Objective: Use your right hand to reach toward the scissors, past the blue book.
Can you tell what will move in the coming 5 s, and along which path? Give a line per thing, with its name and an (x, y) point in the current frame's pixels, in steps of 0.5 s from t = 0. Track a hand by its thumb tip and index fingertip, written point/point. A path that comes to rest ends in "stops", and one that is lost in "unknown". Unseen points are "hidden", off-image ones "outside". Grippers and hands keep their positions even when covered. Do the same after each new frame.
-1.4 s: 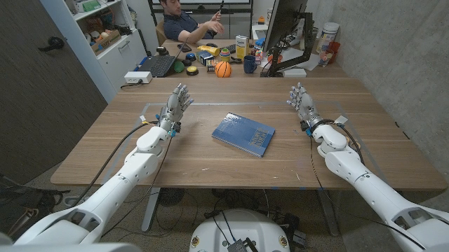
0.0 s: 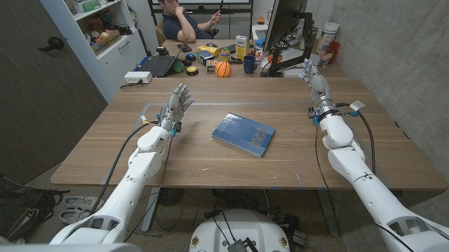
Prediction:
right robot hand: (307, 64)/(307, 59) (313, 61)/(318, 52) (319, 57)/(330, 46) (324, 55)/(341, 41) (327, 60)/(348, 42) (332, 68)/(355, 49) (338, 80)/(363, 62) (337, 91)/(363, 72) (334, 99)/(358, 85) (333, 107)/(353, 97) (333, 121)/(346, 109)

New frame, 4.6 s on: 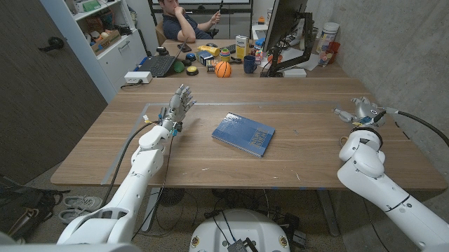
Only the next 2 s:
right robot hand: (333, 109)/(352, 99) (333, 124)/(344, 112) (333, 128)/(342, 120) stops
human hand on the left: (177, 9)/(180, 7) (177, 9)/(180, 7) (177, 9)/(180, 7) (196, 22)/(200, 21) (214, 34)/(220, 36)

